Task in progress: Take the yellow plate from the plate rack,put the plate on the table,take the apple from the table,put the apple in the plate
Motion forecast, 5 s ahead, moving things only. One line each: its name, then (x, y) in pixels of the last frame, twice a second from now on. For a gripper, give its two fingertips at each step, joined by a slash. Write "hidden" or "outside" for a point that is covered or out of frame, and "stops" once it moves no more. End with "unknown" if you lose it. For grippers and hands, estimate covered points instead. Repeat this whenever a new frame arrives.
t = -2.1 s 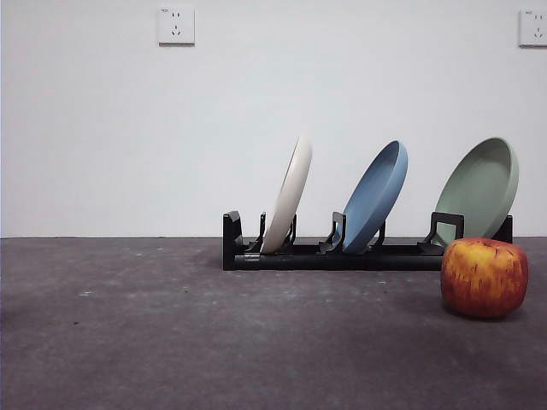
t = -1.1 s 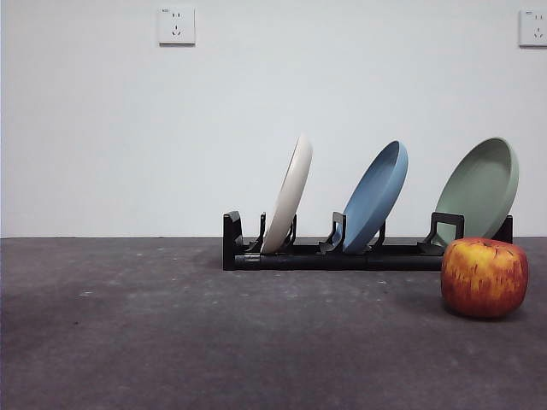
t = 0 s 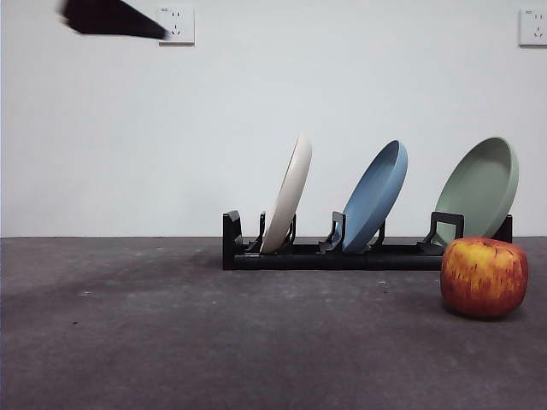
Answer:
pale cream plate: (287, 195) (287, 195) (287, 195) (284, 184) (269, 112) (242, 128) (275, 246) (292, 300) stops
left gripper: (168, 35)/(209, 0) (261, 112)/(307, 83) (285, 163)/(324, 151) (298, 150)/(307, 151) (283, 66)/(291, 68) (274, 100)/(280, 107) (306, 251)/(312, 263) (321, 321)/(334, 342) (325, 212)/(357, 231) (327, 65)/(373, 70) outside

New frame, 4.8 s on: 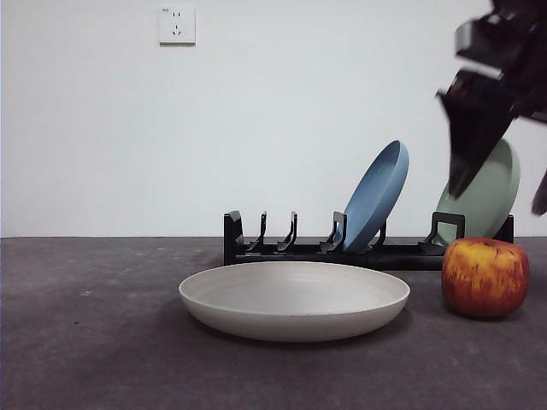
red and yellow apple: (484, 278) (484, 278) (486, 277) (460, 251) (352, 268) (306, 274) stops
right gripper: (455, 197)/(537, 214) (440, 260)/(526, 261) (449, 276)/(525, 267) (424, 250)/(499, 239) (317, 269)/(389, 256) (271, 278)/(343, 264) (263, 260)/(340, 255) (324, 142)/(407, 163) outside outside outside

